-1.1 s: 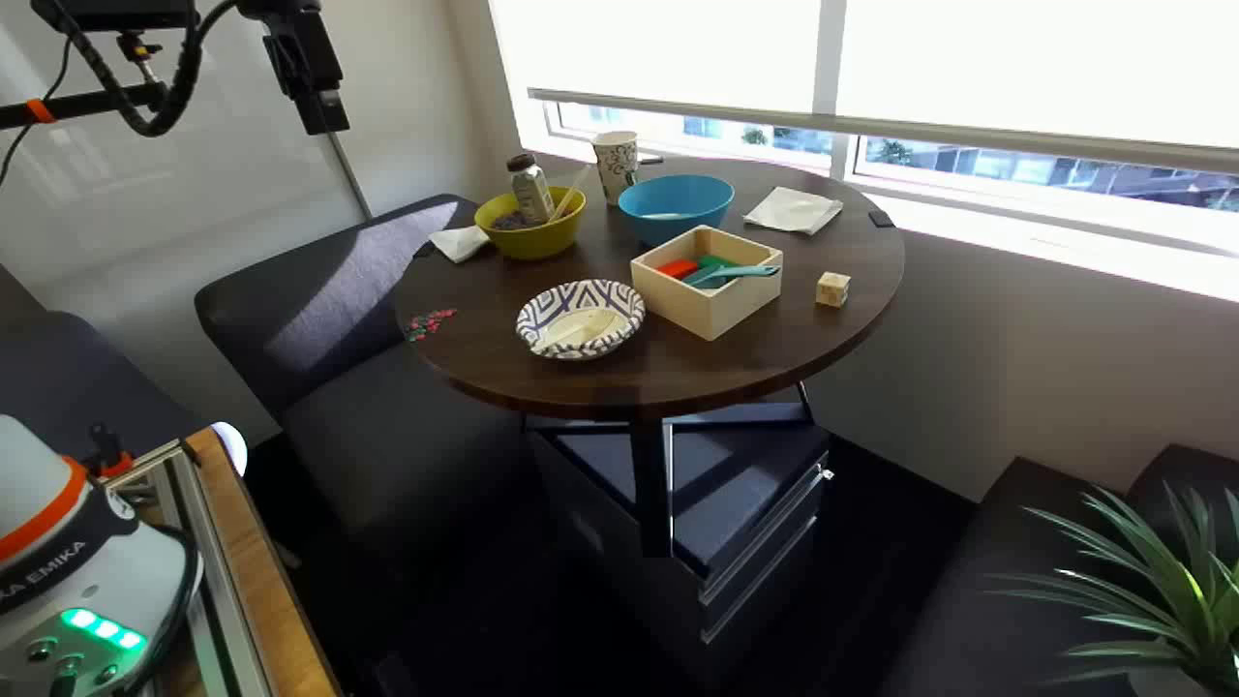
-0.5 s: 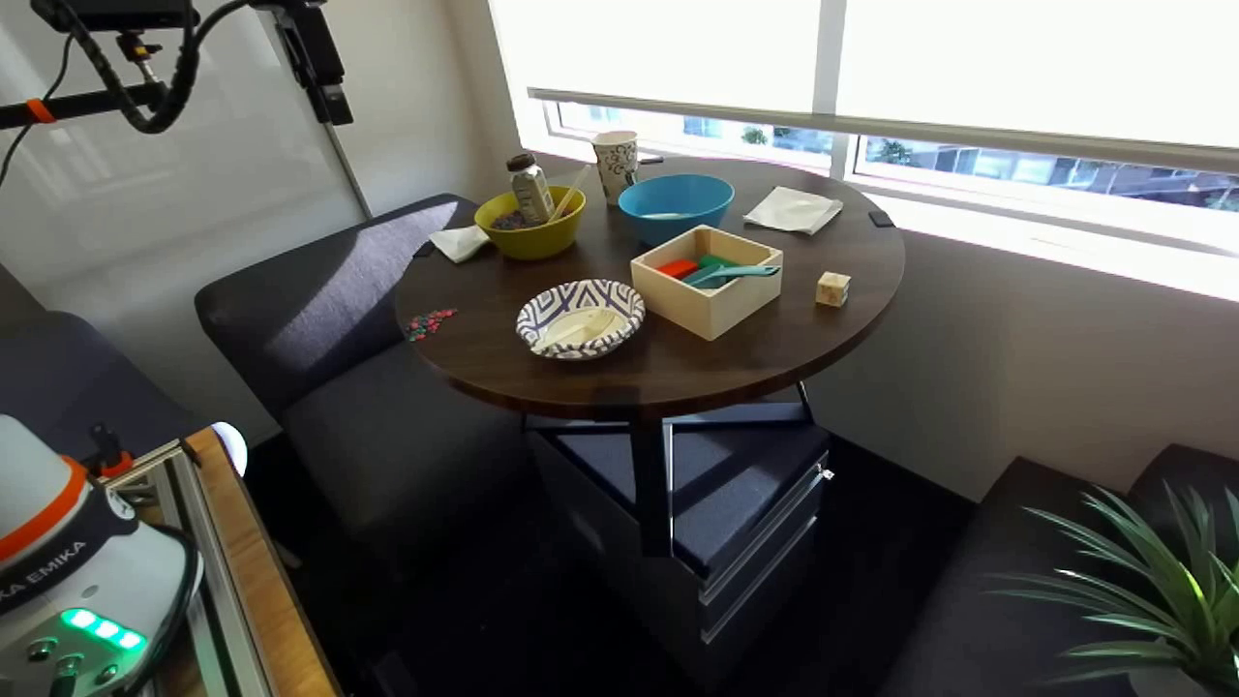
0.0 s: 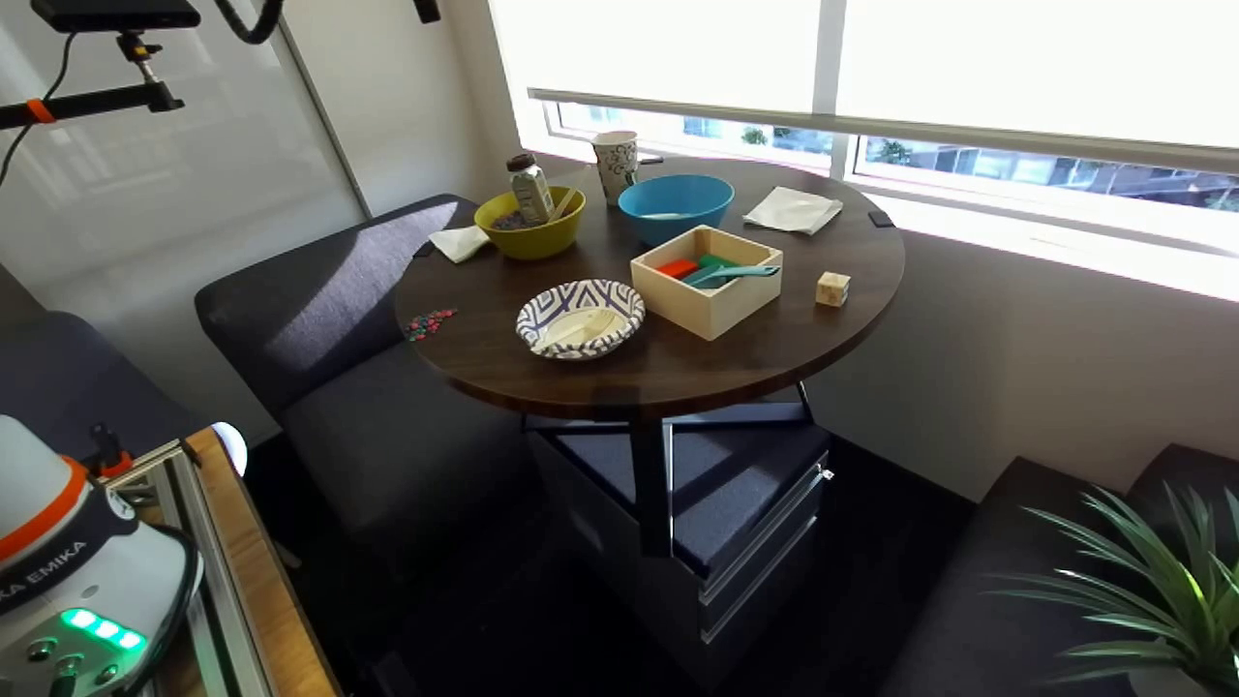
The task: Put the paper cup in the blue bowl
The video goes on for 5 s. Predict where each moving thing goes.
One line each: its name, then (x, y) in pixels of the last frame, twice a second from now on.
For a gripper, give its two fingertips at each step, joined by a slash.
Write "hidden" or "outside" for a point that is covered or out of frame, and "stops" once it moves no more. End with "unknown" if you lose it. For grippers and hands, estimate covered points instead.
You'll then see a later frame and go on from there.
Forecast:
patterned paper cup: (618, 167) (618, 167) (618, 167) (618, 167) (618, 167) (616, 165) (614, 163) (614, 158) (651, 112) (686, 73) (692, 127)
gripper: (435, 20)/(432, 10) outside (523, 2)/outside (557, 95)/(570, 79) (572, 122)/(583, 104) (598, 139)/(608, 114) (606, 166)/(612, 151) (602, 149)/(602, 148) (617, 71)/(617, 70) (667, 64)/(668, 63) (669, 134)/(671, 134)

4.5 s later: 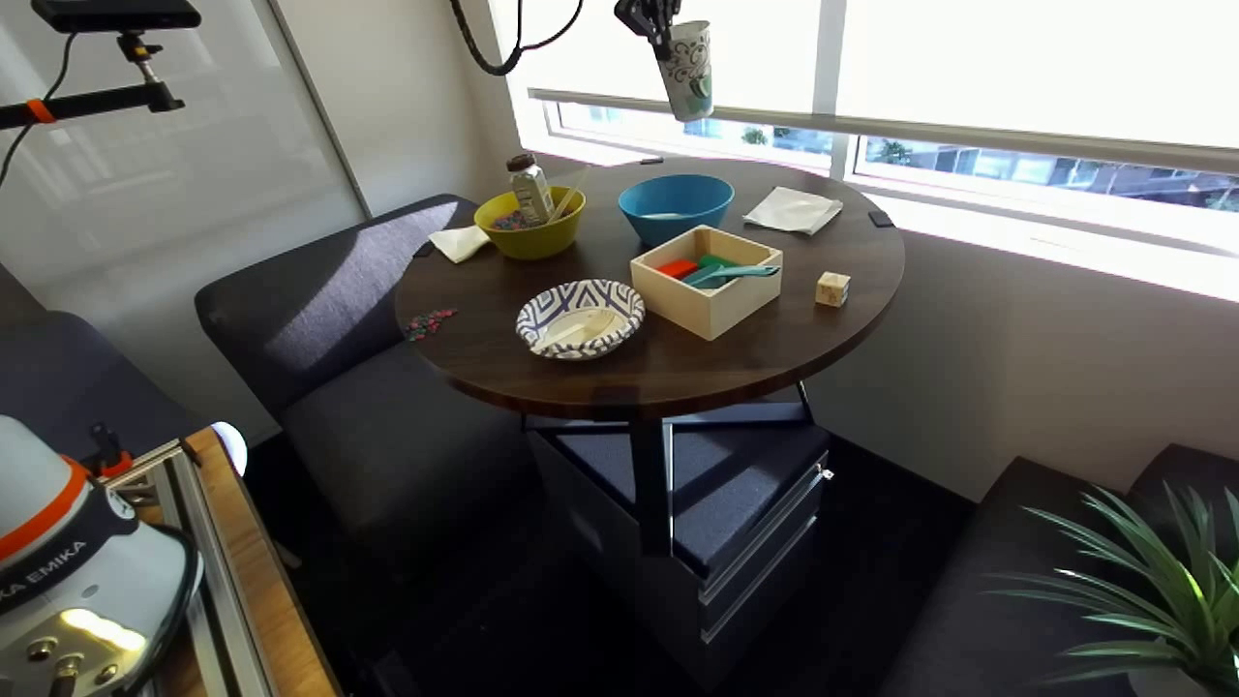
patterned paper cup: (685, 70) (692, 124) (695, 171) (679, 170) (664, 156) (642, 170) (648, 177) (655, 184) (659, 186) (652, 184) (637, 192)
white plastic spoon: (668, 215) (668, 215) (667, 215) (657, 215) (654, 213) (656, 214) (670, 211) (692, 205) (703, 197) (702, 198) (683, 206)
gripper: (665, 60)/(666, 59) (669, 131)/(670, 130) (671, 164)/(672, 164) (657, 166)/(658, 165) (638, 145)/(639, 144) (618, 158)/(620, 158) (622, 167)/(623, 166) (631, 192)/(632, 191) (622, 210)/(643, 199) (614, 193)/(646, 175) (628, 182)/(634, 178)

